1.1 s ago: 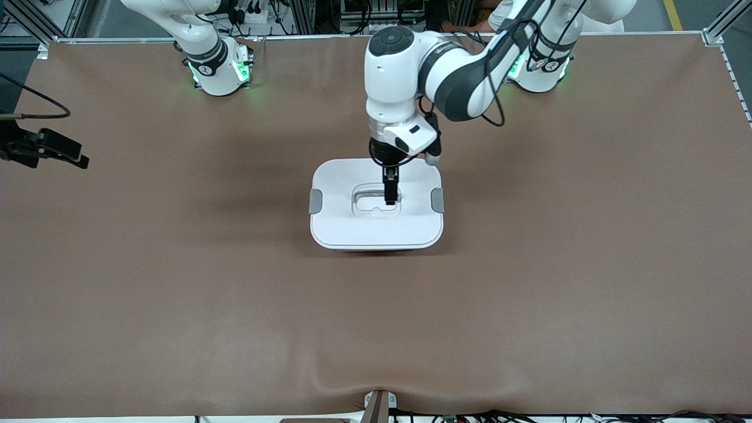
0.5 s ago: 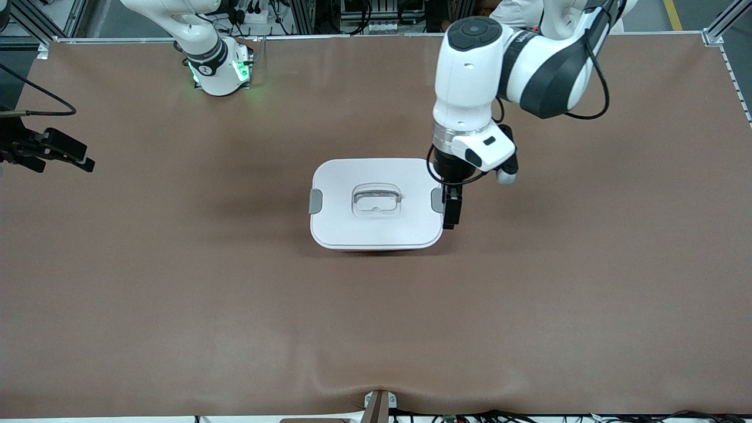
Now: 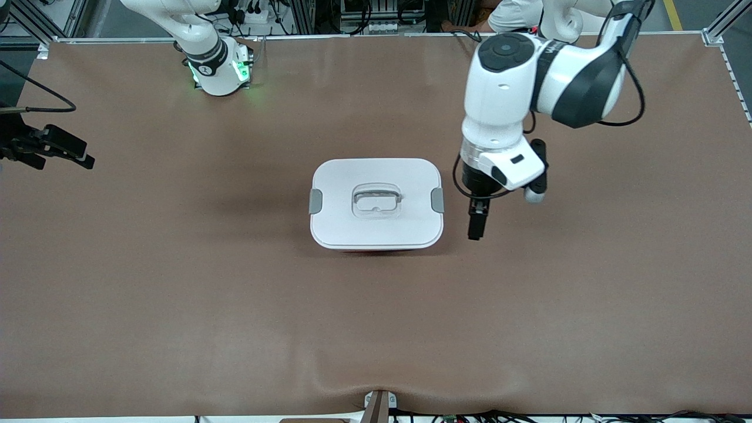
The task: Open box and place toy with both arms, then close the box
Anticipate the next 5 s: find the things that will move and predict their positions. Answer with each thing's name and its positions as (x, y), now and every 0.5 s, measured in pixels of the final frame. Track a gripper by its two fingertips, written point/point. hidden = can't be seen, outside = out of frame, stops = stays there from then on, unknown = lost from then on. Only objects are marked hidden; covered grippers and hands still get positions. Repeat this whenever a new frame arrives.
robot's left gripper: (471, 237)/(474, 203) (508, 249)/(516, 214) (562, 261)/(575, 225) (624, 266)/(647, 237) (631, 232)/(667, 211) (627, 216)/(667, 199) (619, 205)/(661, 191) (619, 175)/(668, 170) (610, 156)/(659, 151) (614, 147)/(665, 146) (619, 146)/(671, 145)
robot's right gripper: (46, 165)/(91, 165) (48, 160)/(93, 159) (48, 154)/(93, 154) (43, 154)/(91, 153) (48, 152)/(96, 151) stops

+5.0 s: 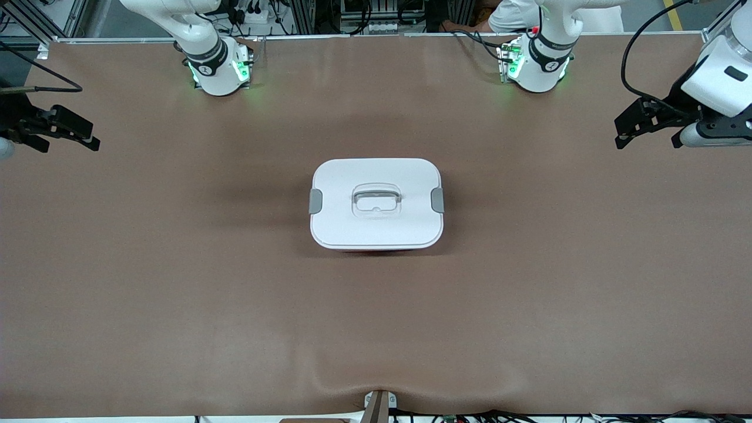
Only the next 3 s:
robot's left gripper: (619, 146)/(671, 145) (633, 145)/(686, 148) (636, 146)/(689, 149) (635, 143)/(687, 144) stops

